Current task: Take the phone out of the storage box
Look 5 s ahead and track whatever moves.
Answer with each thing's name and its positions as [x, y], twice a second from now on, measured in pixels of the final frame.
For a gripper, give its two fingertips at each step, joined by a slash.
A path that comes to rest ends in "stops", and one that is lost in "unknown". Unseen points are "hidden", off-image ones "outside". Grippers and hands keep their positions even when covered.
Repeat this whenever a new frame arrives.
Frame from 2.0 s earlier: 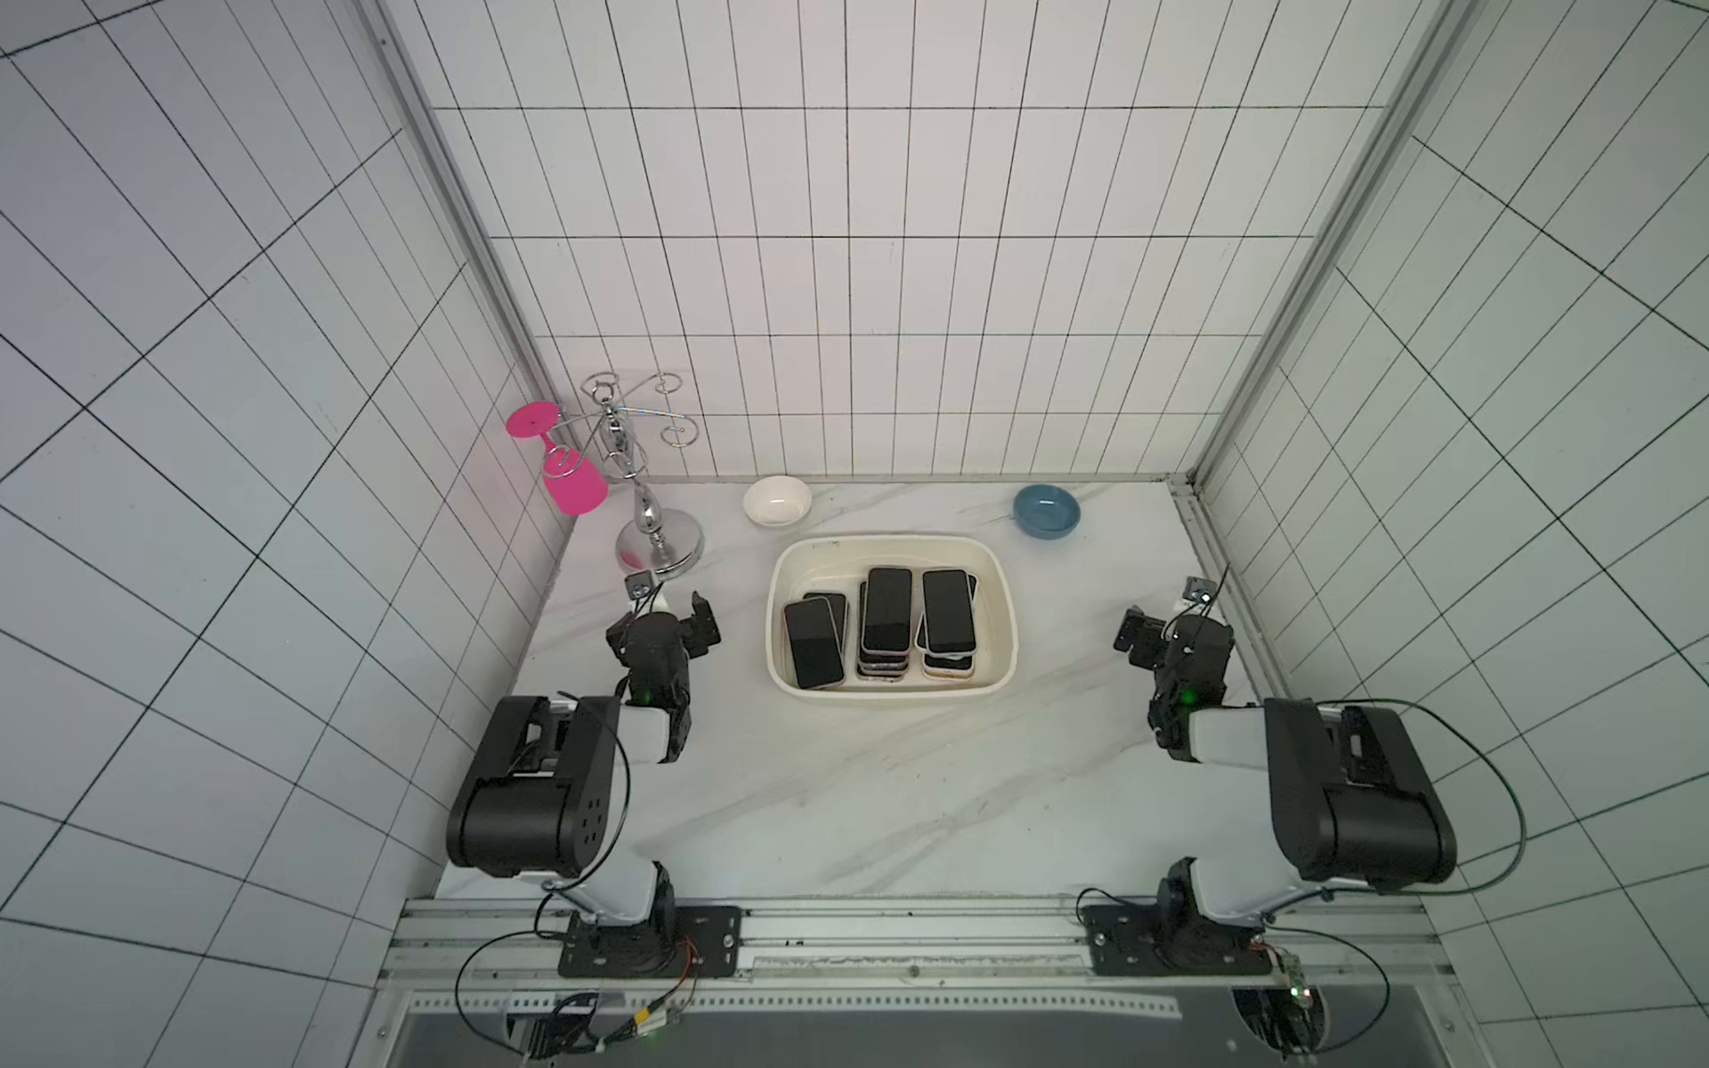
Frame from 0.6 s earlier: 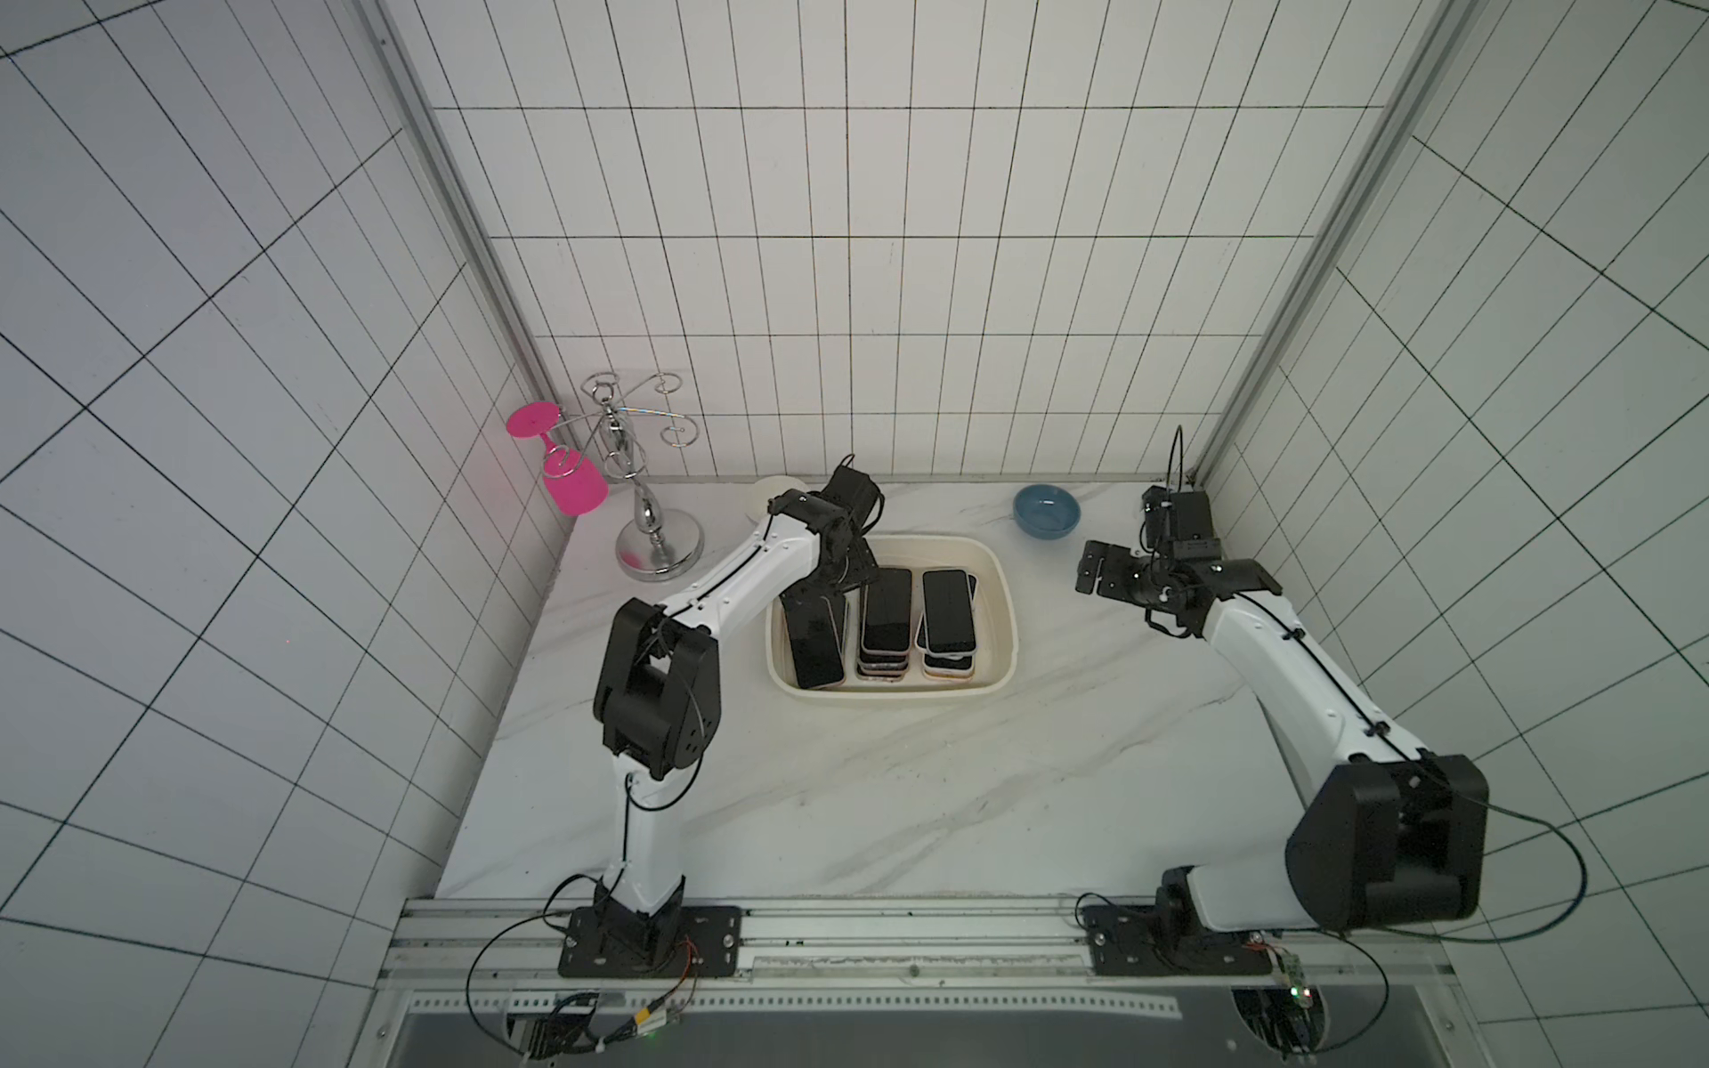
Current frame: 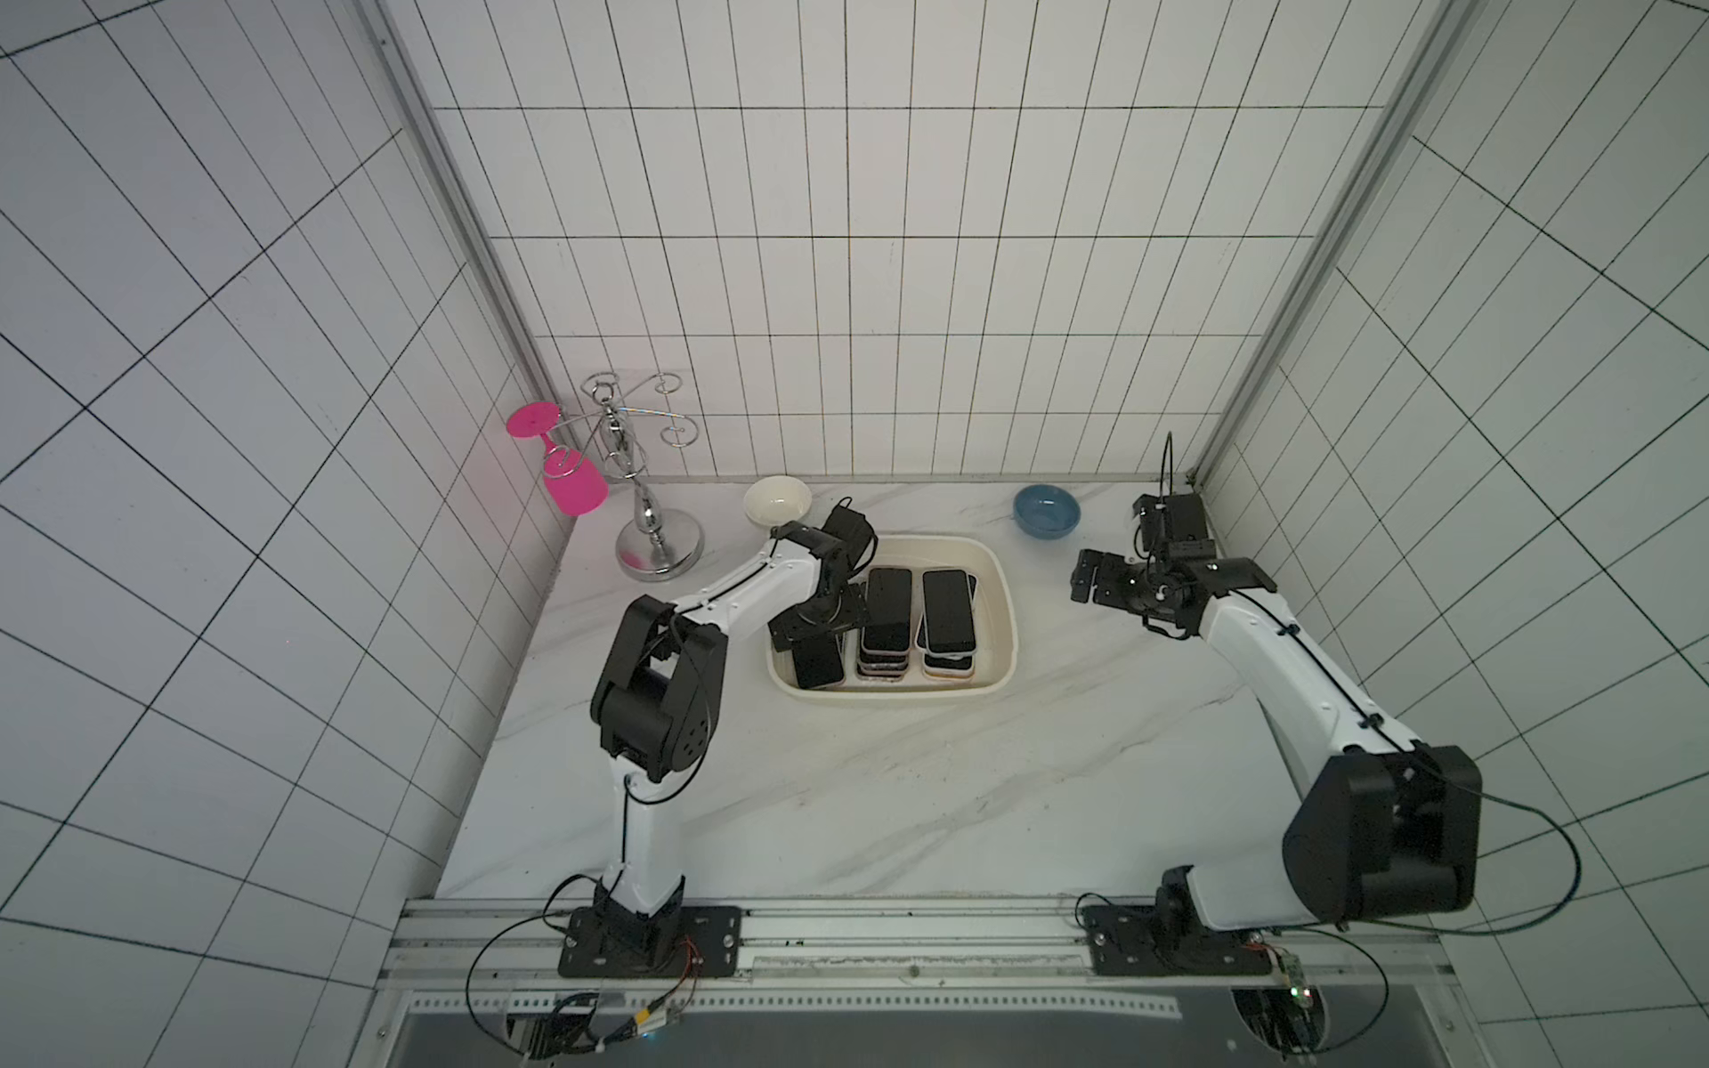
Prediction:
black phone in pink case: [815, 643] [815, 643] [817, 641] [813, 639] [831, 632] [851, 637] [860, 642] [867, 650] [881, 654] [918, 661] [932, 748]
robot's left gripper: [789, 643]/[848, 625] [786, 654]/[845, 639] [792, 657]/[844, 644] [790, 656]/[837, 645] [807, 630]/[859, 627] [830, 645]/[881, 649] [836, 643]/[887, 646] [836, 650]/[887, 654] [849, 639]/[912, 645] [837, 613]/[898, 606] [798, 600]/[856, 584]
robot's right gripper: [1075, 578]/[1142, 593] [1073, 580]/[1139, 595] [1072, 581]/[1138, 595] [1054, 585]/[1115, 599] [965, 514]/[1001, 533] [887, 560]/[913, 574] [872, 583]/[889, 594] [866, 596]/[869, 600] [890, 597]/[894, 600] [937, 593]/[941, 597] [938, 709]/[943, 711]

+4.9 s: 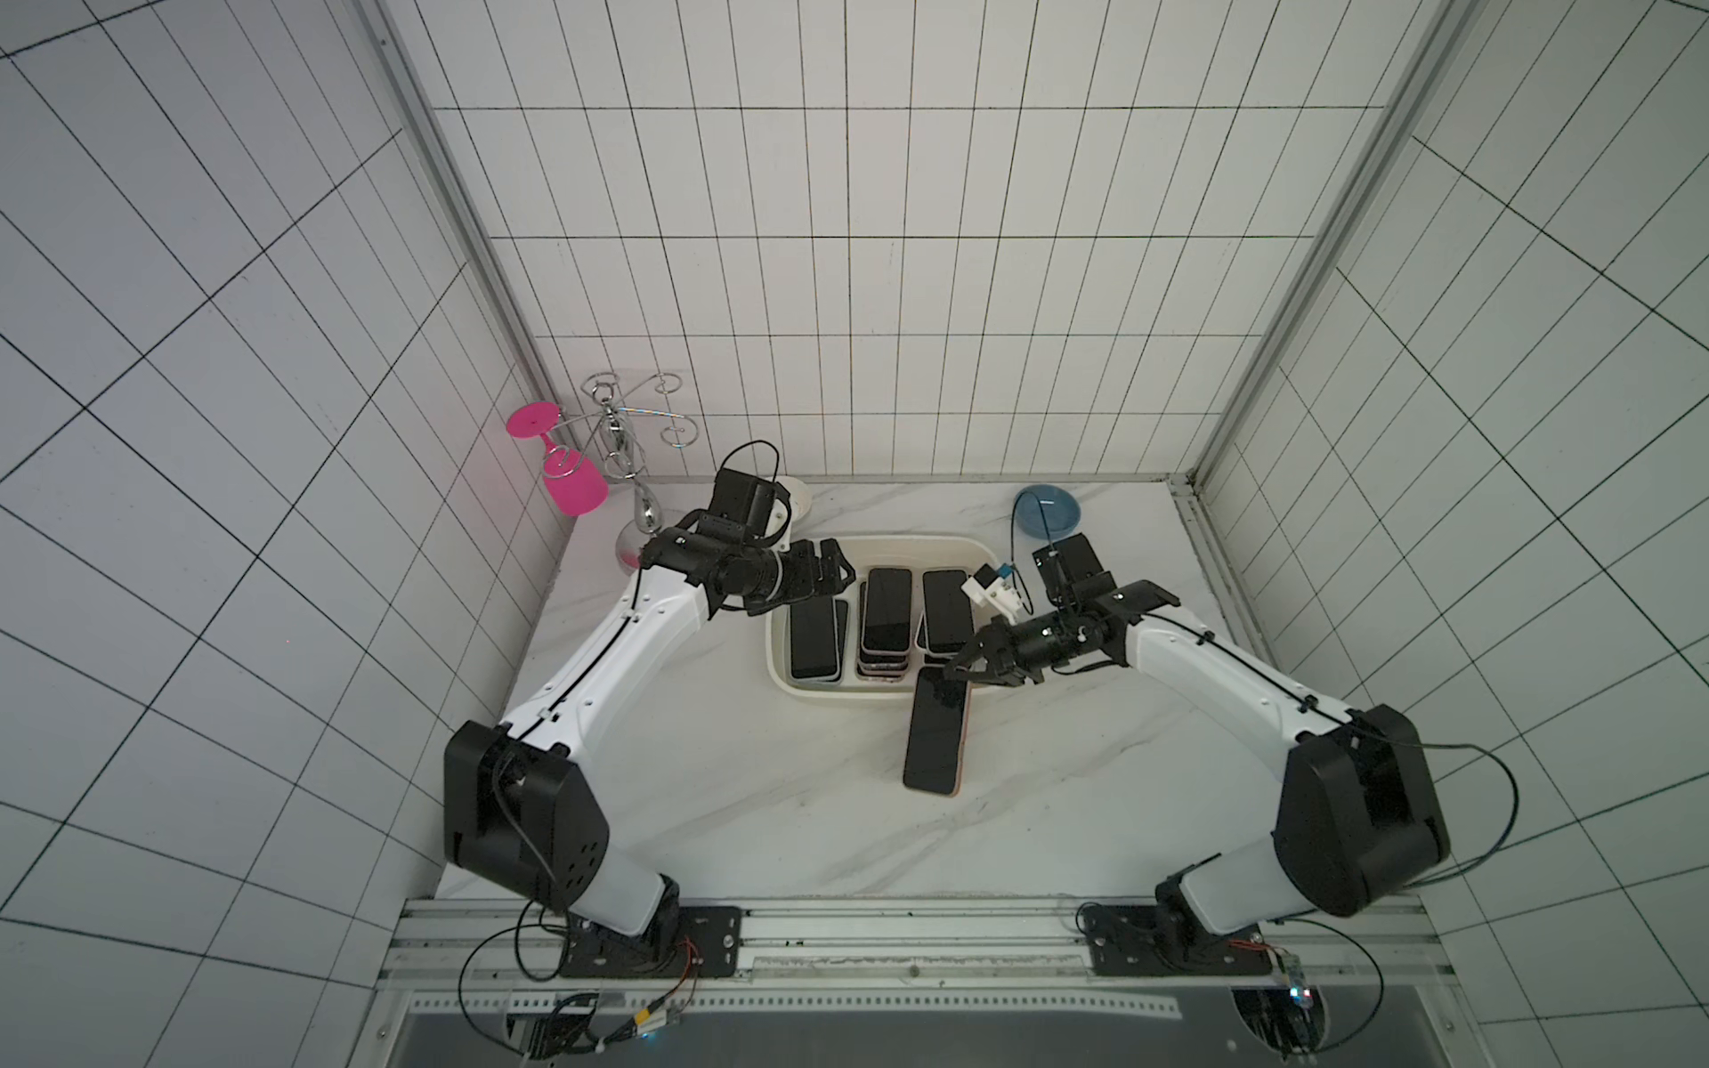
black phone in pink case: [935, 729] [922, 807] stops
robot's left gripper: [794, 591]/[852, 575] [806, 608]/[865, 595] [803, 615]/[863, 603] [802, 627]/[862, 615] [815, 609]/[877, 604] [850, 599]/[911, 603] [860, 611]/[920, 618] stops
robot's right gripper: [944, 671]/[950, 673] [917, 750]/[923, 751] [919, 755]/[926, 757] [928, 737]/[946, 744] [951, 725]/[982, 733] [982, 700]/[1019, 711] stops

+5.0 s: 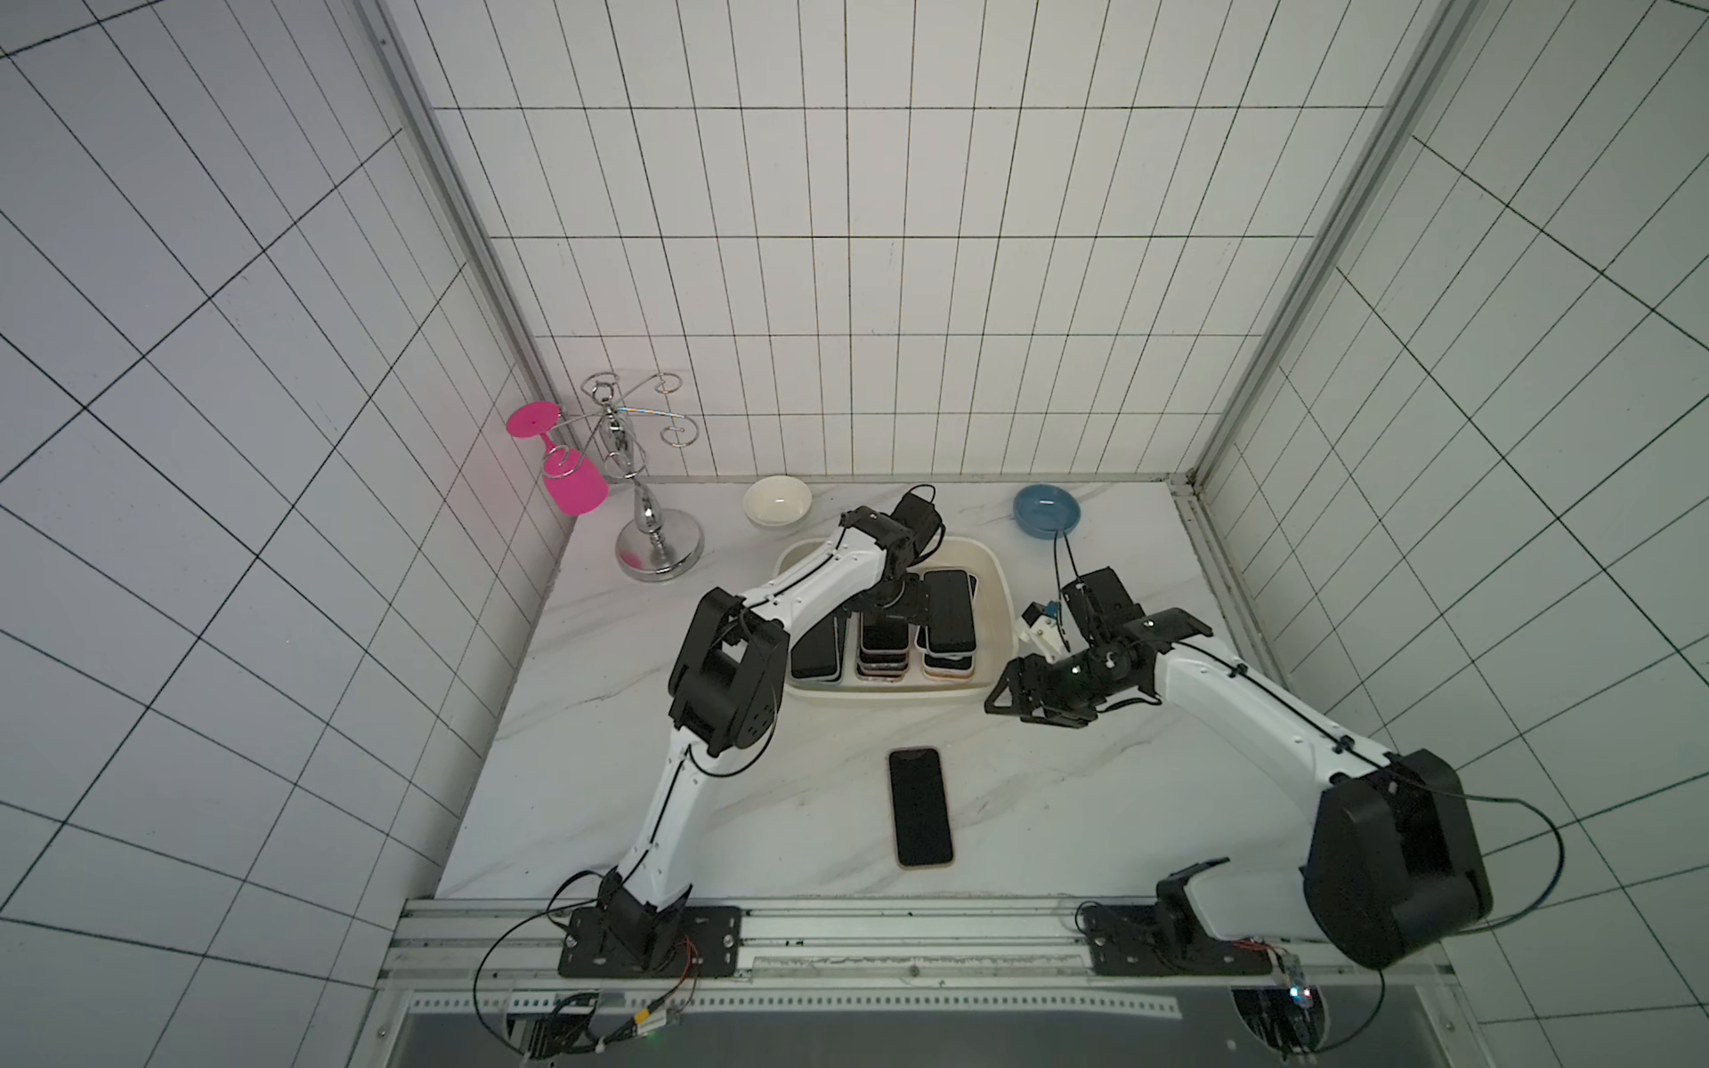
black phone in pink case: [887, 609] [885, 609] [884, 607] [881, 604] [877, 600] [873, 595] [881, 599] [889, 602] [892, 606] [932, 643] [978, 744]
robot's left gripper: [853, 612]/[912, 618] [857, 617]/[913, 624] [858, 618]/[913, 624] [861, 619]/[910, 625] [860, 618]/[906, 624] [849, 602]/[897, 610] [858, 605]/[907, 612] [867, 611]/[916, 619] [869, 612]/[918, 620] [861, 590]/[923, 592] [839, 578]/[901, 575]
robot's right gripper: [986, 707]/[1021, 716] [985, 705]/[1019, 713] [985, 704]/[1019, 712] [986, 703]/[1017, 711] [984, 702]/[1014, 710] [971, 596]/[996, 608] [934, 551]/[950, 568] [906, 568]/[923, 584] [901, 588]/[905, 593] [942, 626]/[947, 629] [1008, 751]/[1016, 753]

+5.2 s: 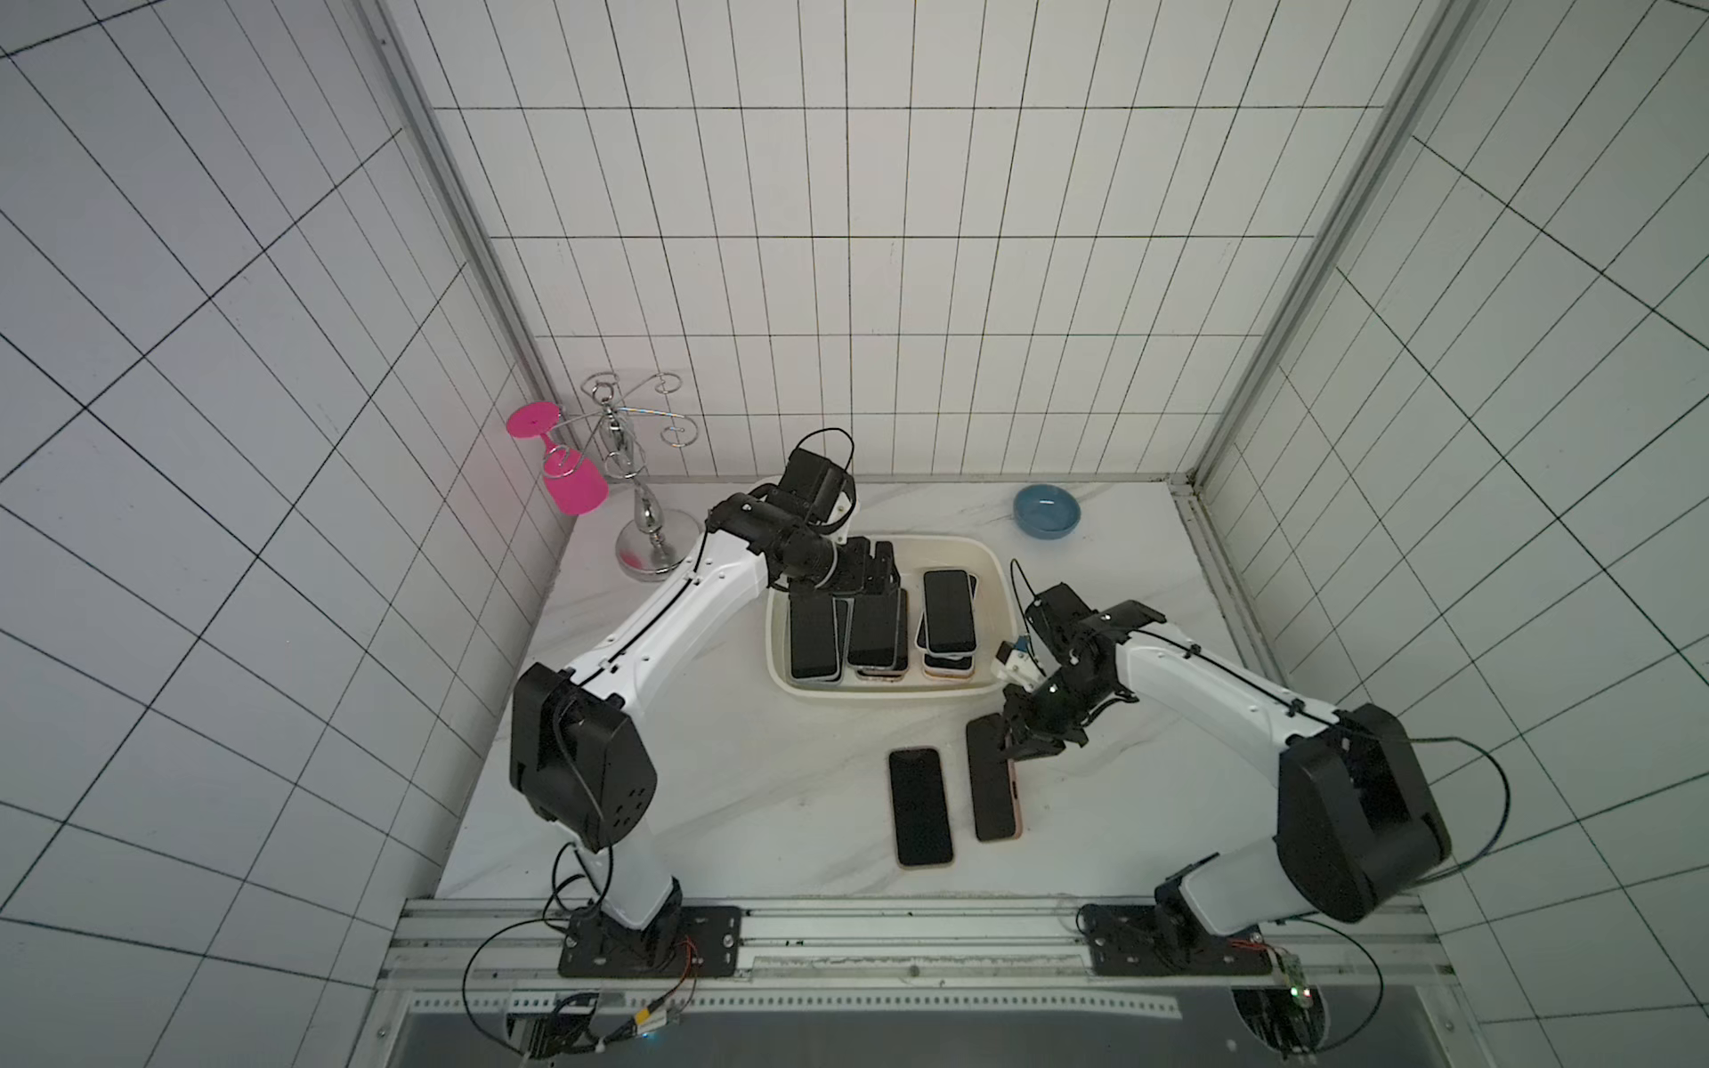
black phone in pink case: [993, 777] [973, 782] [974, 792] [984, 811] [990, 818] [984, 808] stops
robot's left gripper: [837, 587]/[898, 583] [831, 594]/[893, 590] [829, 594]/[892, 591] [830, 598]/[892, 595] [828, 599]/[890, 598] [826, 603]/[889, 602] [825, 615]/[887, 615] stops
robot's right gripper: [993, 758]/[1001, 760] [974, 767]/[981, 769] [977, 778]/[984, 780] [989, 806]/[998, 808] [991, 794]/[998, 797] [983, 787]/[996, 794] [972, 774]/[1006, 791] [992, 787]/[1030, 810] [981, 805]/[1020, 832] [972, 805]/[1010, 834] [990, 797]/[1031, 826]

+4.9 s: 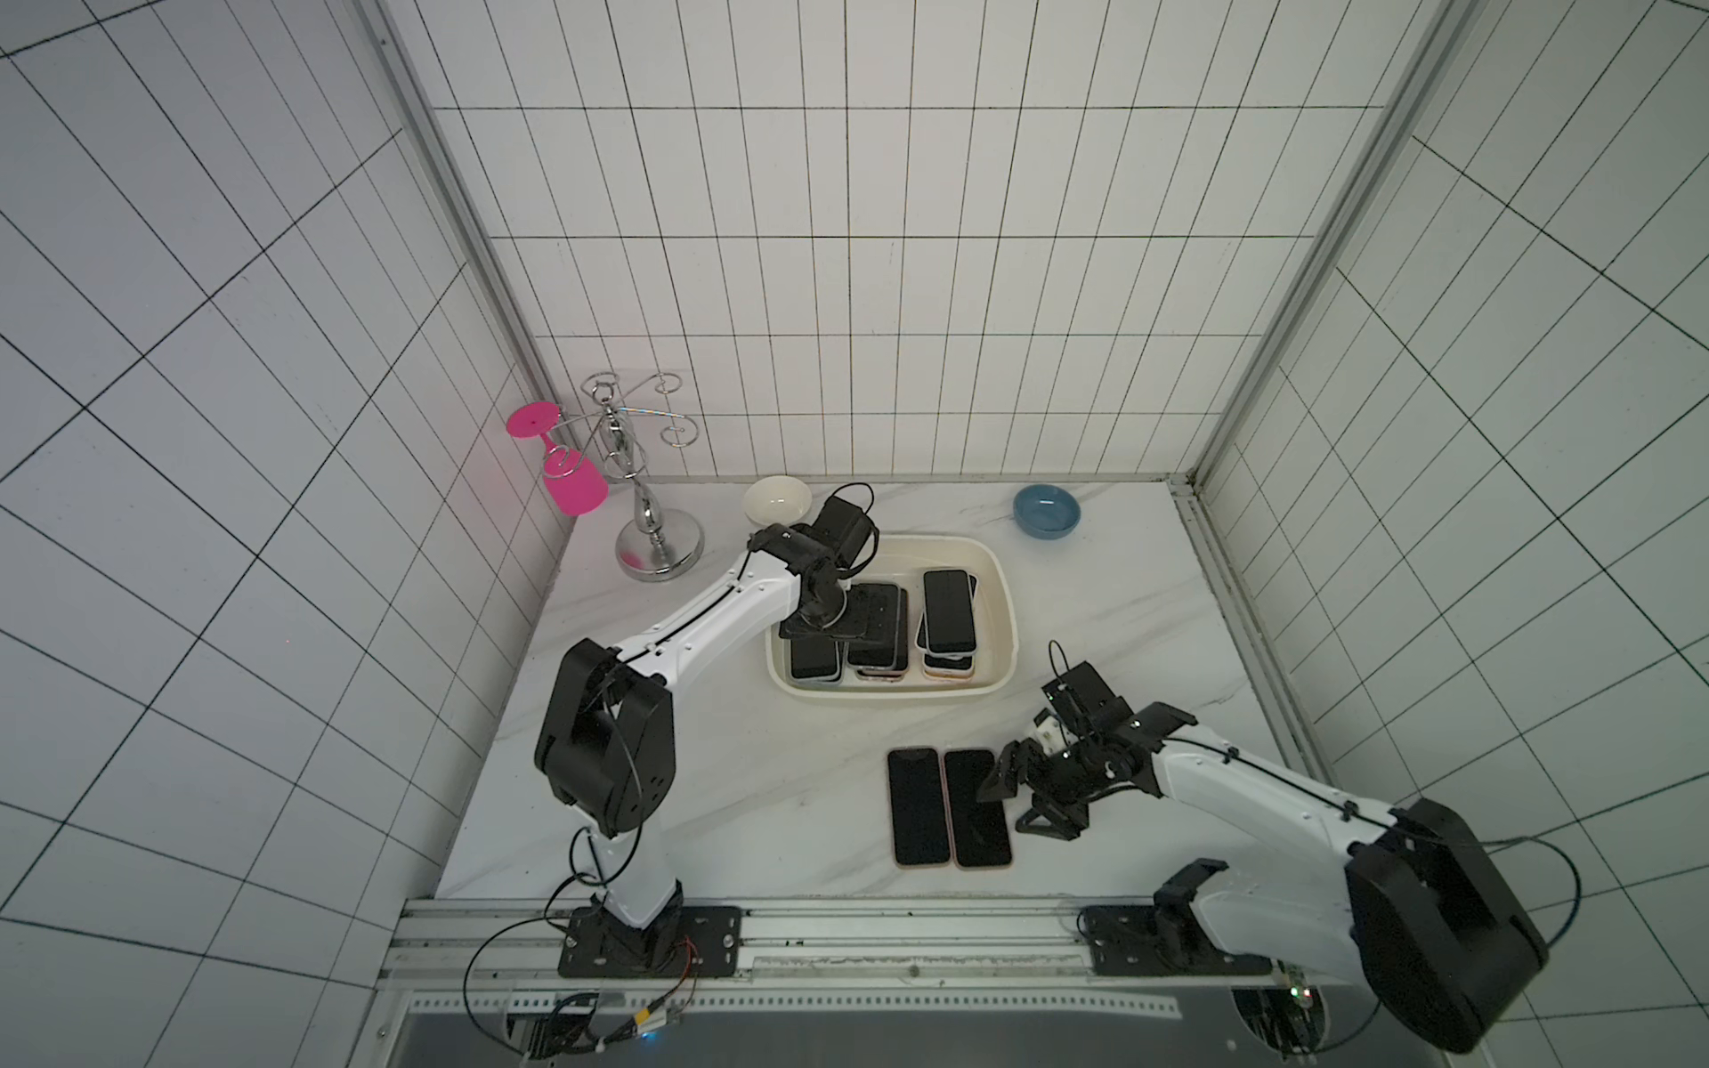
black phone with pale edge: [948, 611] [948, 611] [948, 611] [948, 611] [948, 611] [951, 611] [955, 595] [958, 594] [946, 595] [922, 595] [874, 614]
robot's left gripper: [814, 630]/[878, 633] [825, 603]/[888, 604] [789, 598]/[854, 592] [782, 616]/[847, 610] [777, 622]/[842, 615] [775, 622]/[840, 615] [773, 621]/[837, 613] [843, 588]/[892, 564] [889, 576]/[919, 547] [918, 580]/[928, 571] [877, 582]/[880, 578]
robot's right gripper: [978, 797]/[1016, 827] [1010, 706]/[1063, 717] [949, 604]/[1010, 598] [923, 618]/[984, 608] [924, 627]/[984, 617] [929, 628]/[978, 621] [933, 620]/[981, 613] [942, 616]/[991, 610] [923, 618]/[970, 615] stops

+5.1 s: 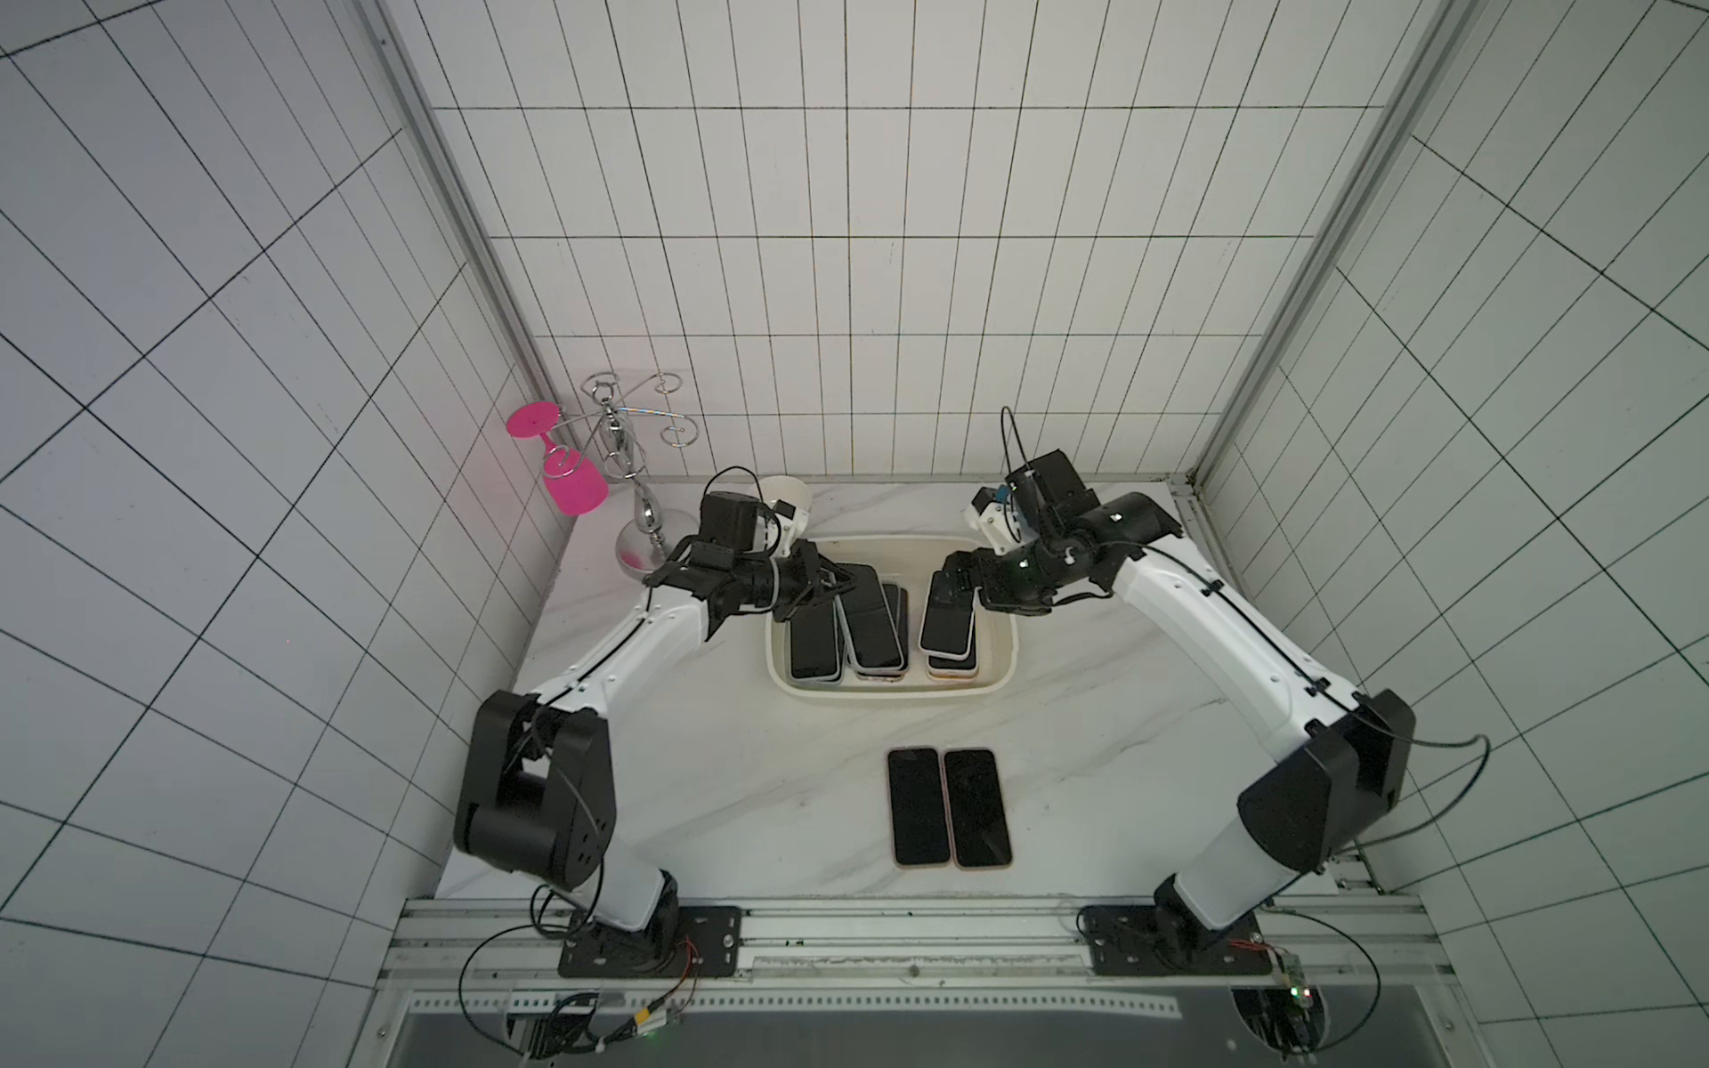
black phone with pale edge: [868, 617] [828, 809] [852, 804] stops
robot's left gripper: [856, 585]/[859, 581] [822, 766]/[828, 764] [846, 767]/[851, 765] [861, 761]/[866, 760] [851, 765]/[877, 758] [816, 770]/[867, 757] [804, 788]/[861, 774] [810, 720]/[868, 703] [784, 713]/[843, 696] [766, 713]/[825, 695] [762, 713]/[821, 695]
robot's right gripper: [930, 602]/[984, 604] [956, 618]/[1009, 616] [958, 634]/[1011, 631] [961, 642]/[1015, 638] [963, 649]/[1017, 645] [958, 650]/[1013, 647] [945, 623]/[1002, 621] [926, 614]/[985, 607] stops

